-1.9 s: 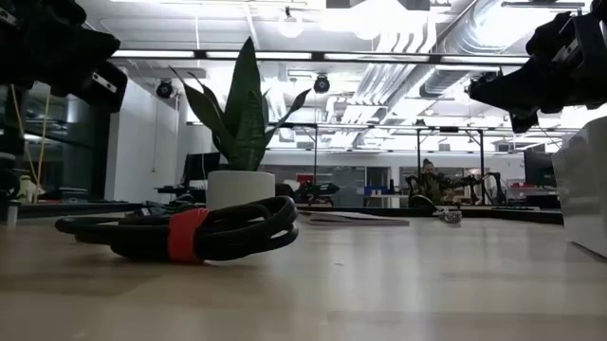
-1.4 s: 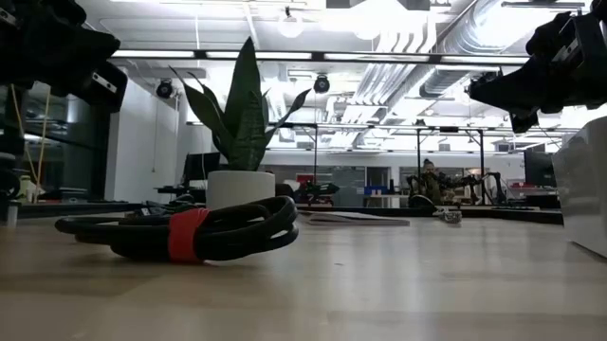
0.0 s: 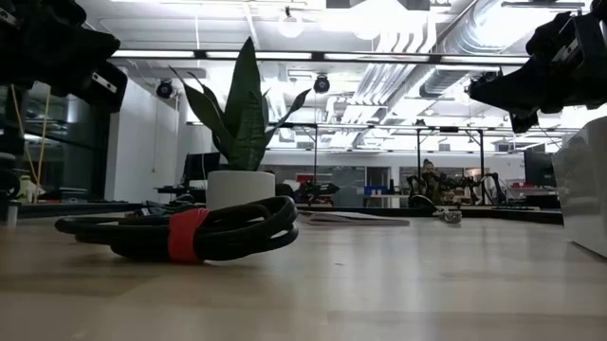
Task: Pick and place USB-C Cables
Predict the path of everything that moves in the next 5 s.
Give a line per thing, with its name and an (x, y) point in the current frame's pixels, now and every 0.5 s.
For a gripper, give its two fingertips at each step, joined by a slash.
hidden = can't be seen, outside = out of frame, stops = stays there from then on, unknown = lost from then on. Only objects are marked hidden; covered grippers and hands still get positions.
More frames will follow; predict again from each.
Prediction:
robot's right gripper: (470, 96)/(469, 96) (470, 96)/(469, 96) (470, 96)/(469, 96) (470, 96)/(469, 96) (470, 96)/(469, 96) (470, 96)/(469, 96) (470, 96)/(469, 96) (470, 96)/(469, 96) (470, 96)/(469, 96) (468, 86)/(468, 86) (437, 64)/(443, 71)

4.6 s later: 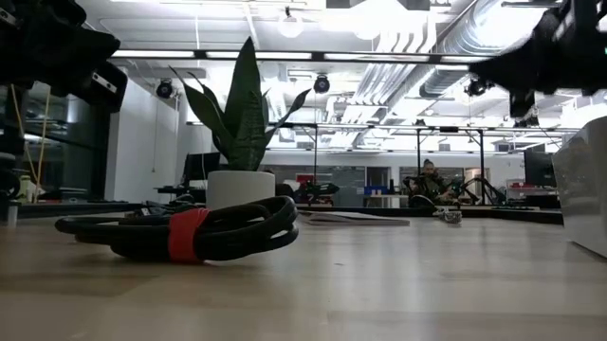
white coiled USB-C cable: (449, 215) (449, 215) (449, 215) (449, 215) (452, 215) (466, 194) (469, 144) (452, 106) (448, 81) hidden hidden
robot's right gripper: (467, 66)/(467, 66) (431, 88)/(445, 93) (435, 180)/(462, 180) (438, 216)/(467, 216) (447, 222)/(461, 222) (450, 191)/(451, 191) (449, 141)/(449, 142) (449, 117)/(449, 117) (450, 105)/(449, 106) outside outside

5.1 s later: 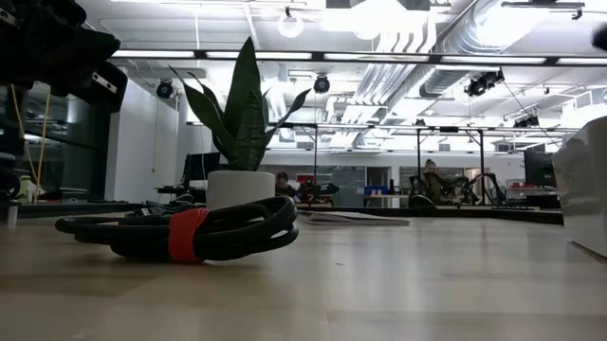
robot's left gripper: (117, 44)/(116, 43) (117, 44)/(116, 43) (117, 44)/(116, 43) (117, 44)/(116, 43) (117, 44)/(116, 43) (117, 44)/(116, 43) (117, 44)/(116, 43) (117, 44)/(116, 43) (117, 44)/(116, 43) (117, 43)/(116, 43) (137, 41)/(136, 41)
robot's right gripper: outside outside outside outside outside outside outside/(461, 11) (385, 63)/(388, 75) (386, 22)/(378, 39) (389, 47)/(382, 64) (385, 40)/(381, 61)

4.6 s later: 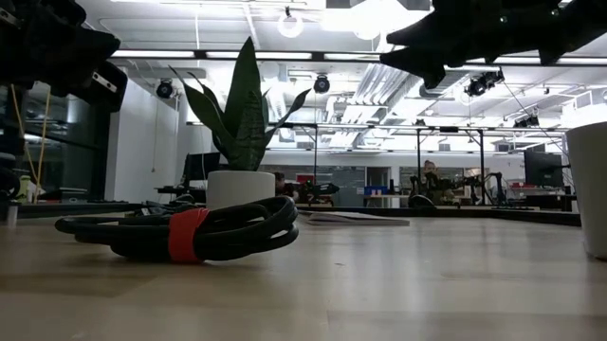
small black bundled USB-C cable: (171, 209) (171, 209) (171, 209) (171, 209) (171, 209) (171, 209) (167, 196) (158, 164) (192, 78) (212, 6) (232, 2)
snake plant in white pot: (241, 142) (241, 142) (241, 142) (241, 142) (250, 144) (258, 145) (264, 146) stops
robot's left gripper: (117, 43)/(117, 43) (137, 36)/(136, 36) (139, 10)/(139, 9) (175, 90)/(181, 80) (160, 177)/(175, 178) (157, 209)/(173, 212) (159, 211)/(167, 213) (141, 184)/(142, 184) (191, 76)/(191, 76) outside outside
robot's right gripper: (386, 41)/(380, 59) (385, 40)/(381, 61) (384, 42)/(380, 62) (383, 45)/(380, 64) (383, 45)/(380, 64) (383, 45)/(380, 64) (383, 46)/(380, 65) (383, 46)/(380, 65) (383, 45)/(380, 65) (383, 45)/(380, 65) (379, 7)/(369, 33)

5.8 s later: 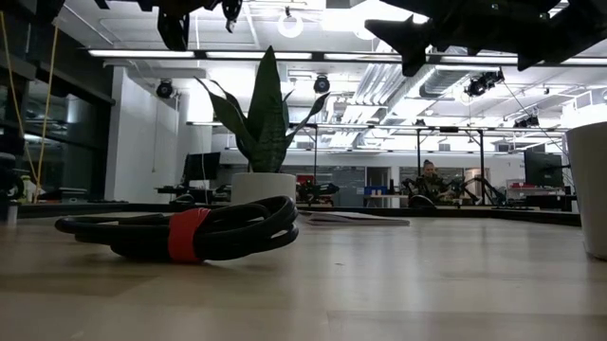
small black bundled USB-C cable: (230, 4) (244, 5) (257, 6) (266, 9) (272, 15) (286, 17) (297, 16) (297, 17) (295, 20) (317, 31) (341, 45)
robot's left gripper: outside outside outside outside outside outside outside outside (299, 5)/outside outside outside
robot's right gripper: outside/(365, 23) outside/(365, 24) outside/(358, 17) outside outside outside outside outside outside outside outside

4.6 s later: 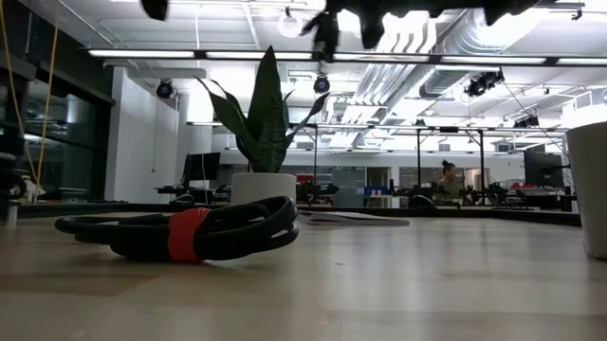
small black bundled USB-C cable: (322, 33) (345, 47) (409, 45) (473, 44) (578, 47) hidden hidden hidden hidden hidden hidden
robot's right gripper: outside (333, 7)/(333, 8) (348, 19)/(348, 19) (440, 11)/(439, 12) (585, 49)/(583, 49) outside outside outside outside outside outside

